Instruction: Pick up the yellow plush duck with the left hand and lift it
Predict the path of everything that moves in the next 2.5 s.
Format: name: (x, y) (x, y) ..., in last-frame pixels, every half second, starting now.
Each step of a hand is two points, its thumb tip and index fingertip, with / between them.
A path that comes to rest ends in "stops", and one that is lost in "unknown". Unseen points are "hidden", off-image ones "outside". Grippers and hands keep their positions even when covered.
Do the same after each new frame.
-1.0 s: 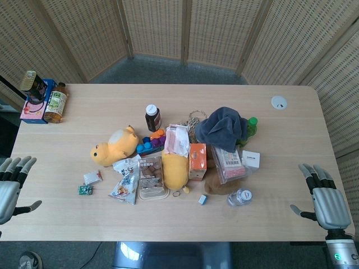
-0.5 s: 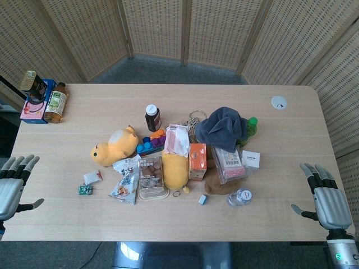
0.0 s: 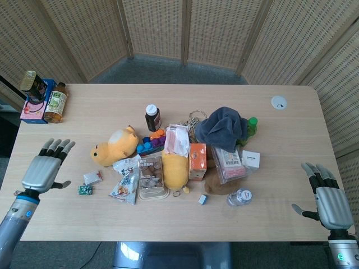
yellow plush duck: (115, 147) (115, 147) (116, 146) (114, 141) (116, 118) (113, 91)
left robot hand: (70, 182)/(75, 142) (102, 172)/(109, 137) (111, 166)/(119, 131) (111, 158)/(115, 127) (112, 139)/(111, 106) (109, 116)/(105, 77)
right robot hand: (292, 205)/(302, 164) (295, 202)/(307, 161) (298, 201)/(311, 160) (298, 201)/(311, 160) (295, 203)/(307, 162) (294, 203)/(307, 162)

